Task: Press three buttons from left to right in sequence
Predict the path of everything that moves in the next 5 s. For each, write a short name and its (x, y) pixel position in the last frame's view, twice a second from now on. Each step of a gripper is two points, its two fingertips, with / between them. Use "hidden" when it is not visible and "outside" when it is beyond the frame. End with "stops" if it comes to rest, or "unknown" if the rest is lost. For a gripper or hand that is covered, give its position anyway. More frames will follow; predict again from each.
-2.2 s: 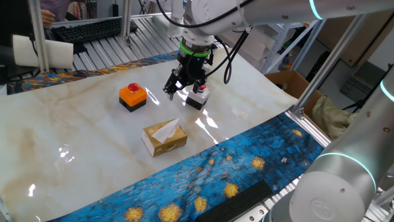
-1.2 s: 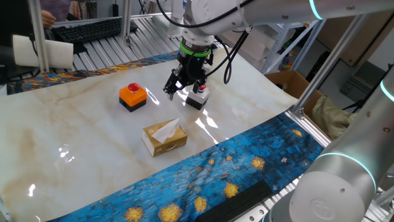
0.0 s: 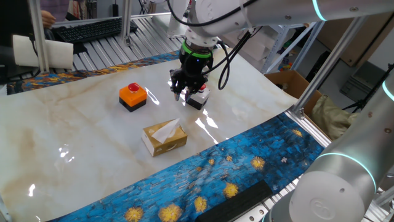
gripper: (174, 99)/(187, 99) (180, 100)/(180, 100) (180, 101)/(180, 101) (180, 102)/(180, 102) (180, 102)/(180, 102) (181, 102)/(181, 102) (180, 102)/(180, 102) (178, 102)/(180, 102) (173, 101)/(184, 103) (164, 97)/(175, 100) (156, 93)/(167, 96)

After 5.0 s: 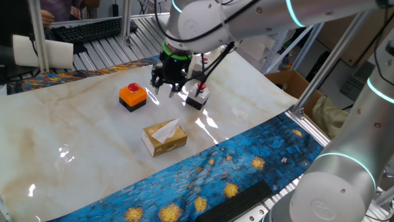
gripper: (156, 93)/(167, 96) (152, 89)/(163, 92) (145, 86)/(155, 89) (143, 88)/(148, 90) (138, 83)/(143, 84) (135, 82)/(140, 84) stops

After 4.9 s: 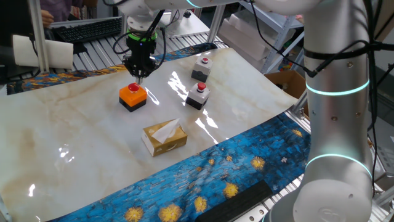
gripper: (138, 83)/(138, 83) (138, 83)/(138, 83) (136, 84)/(136, 84) (134, 84)/(134, 84) (132, 83)/(132, 83) (132, 85)/(132, 85) (132, 86)/(132, 86) (137, 78)/(137, 78) (141, 77)/(141, 77) (151, 76)/(151, 76) (153, 75)/(153, 75)

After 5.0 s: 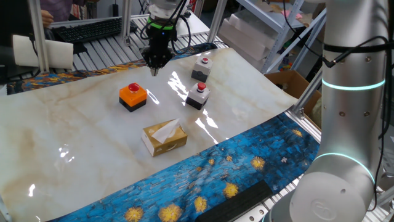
gripper: (153, 75)/(153, 75) (153, 75)/(153, 75) (153, 75)/(153, 75) (153, 75)/(153, 75) (153, 75)/(153, 75) (153, 75)/(153, 75) (153, 75)/(153, 75) (153, 75)/(153, 75) (158, 74)/(163, 74) (165, 70)/(180, 71) (175, 69)/(189, 70)

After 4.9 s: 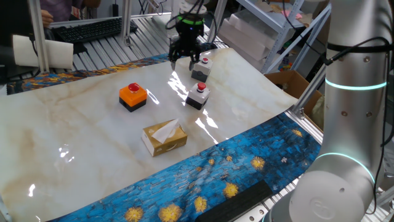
gripper: (174, 69)/(188, 70) (175, 69)/(189, 68) (180, 70)/(185, 69) (182, 69)/(182, 69) (182, 69)/(182, 69) (182, 69)/(182, 69) (182, 69)/(182, 69) (190, 68)/(190, 68) (201, 73)/(201, 73) (207, 77)/(207, 77) (206, 80)/(206, 80)

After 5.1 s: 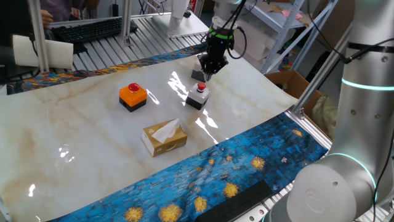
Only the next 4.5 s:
gripper: (206, 81)/(206, 81) (204, 82)/(204, 82) (203, 86)/(203, 86) (203, 85)/(203, 85) (209, 75)/(209, 75) (209, 75)/(209, 75) (209, 75)/(209, 75) (209, 75)/(209, 75) (209, 75)/(209, 75) (210, 70)/(210, 70)

